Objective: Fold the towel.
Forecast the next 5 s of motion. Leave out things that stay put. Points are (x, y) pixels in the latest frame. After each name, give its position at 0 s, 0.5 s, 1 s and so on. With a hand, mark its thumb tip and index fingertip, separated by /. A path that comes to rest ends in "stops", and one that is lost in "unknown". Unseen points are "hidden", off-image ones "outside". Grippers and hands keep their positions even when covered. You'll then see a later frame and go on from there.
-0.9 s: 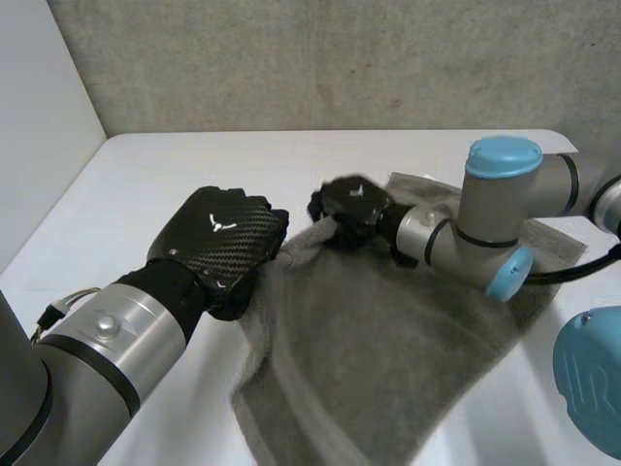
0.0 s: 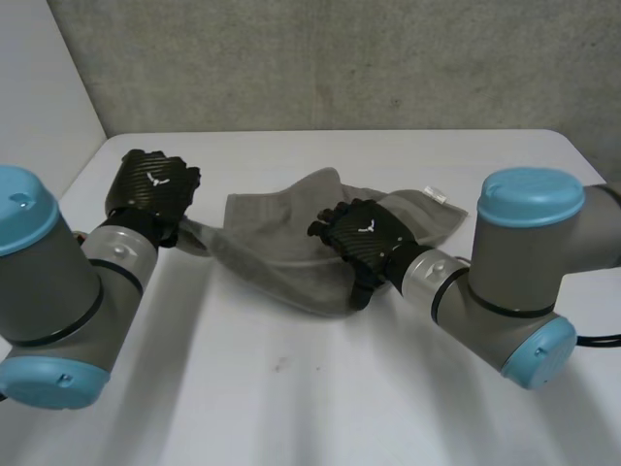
gray towel: (319, 242) (302, 240) (285, 237) (265, 222) (312, 239) (334, 242) (319, 224) (314, 219) (309, 249) (309, 260) (309, 272)
left hand: (181, 228)/(193, 198) (156, 208)/(168, 179) (131, 187)/(143, 160) (110, 164)/(122, 139) (139, 190)/(151, 170) (157, 214)/(166, 197) (155, 233)/(158, 217) (128, 246)/(132, 227) (108, 290)/(121, 267) (122, 266)/(137, 231) (136, 243)/(153, 194)
right hand: (356, 305)/(310, 233) (380, 285)/(347, 233) (403, 266)/(383, 233) (450, 189)/(441, 173) (491, 189)/(477, 171) (502, 206)/(485, 185) (468, 250)/(450, 223) (478, 276)/(467, 248) (502, 291)/(486, 268) (501, 268)/(484, 229) (499, 246)/(482, 190)

